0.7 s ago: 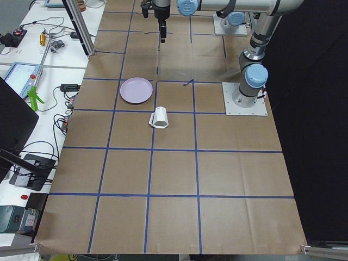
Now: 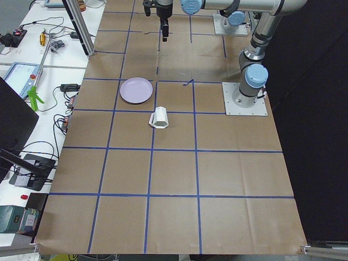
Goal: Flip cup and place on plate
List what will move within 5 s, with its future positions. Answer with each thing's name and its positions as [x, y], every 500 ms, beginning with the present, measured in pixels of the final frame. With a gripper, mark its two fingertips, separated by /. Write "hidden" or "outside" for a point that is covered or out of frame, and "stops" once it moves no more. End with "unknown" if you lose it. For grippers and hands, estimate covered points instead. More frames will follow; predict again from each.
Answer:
white faceted mug: [159, 118] [159, 118] [159, 118] [159, 118] [159, 118] [159, 118] [159, 118] [159, 117] [158, 110] [156, 101] [156, 83]
black robot gripper: [165, 41]/[165, 38] [160, 73]/[161, 69] [156, 104]/[157, 100] [159, 122]/[159, 117] [160, 126]/[160, 124] [161, 121]/[161, 123] [162, 116]/[162, 123] [161, 114]/[161, 118] [161, 107]/[161, 111] [159, 98]/[159, 101] [156, 78]/[156, 81]

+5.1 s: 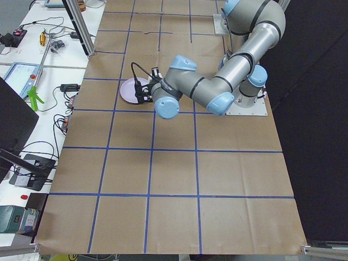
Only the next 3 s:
white faceted mug: [156, 80] [145, 72] [134, 63] [135, 76] [135, 79] [135, 82] [135, 85]
black robot gripper: [155, 74]/[155, 77] [146, 66]/[146, 66] [137, 57]/[137, 55] [138, 70]/[138, 68] [140, 69]/[140, 66] [143, 66]/[143, 62] [146, 63]/[146, 59]

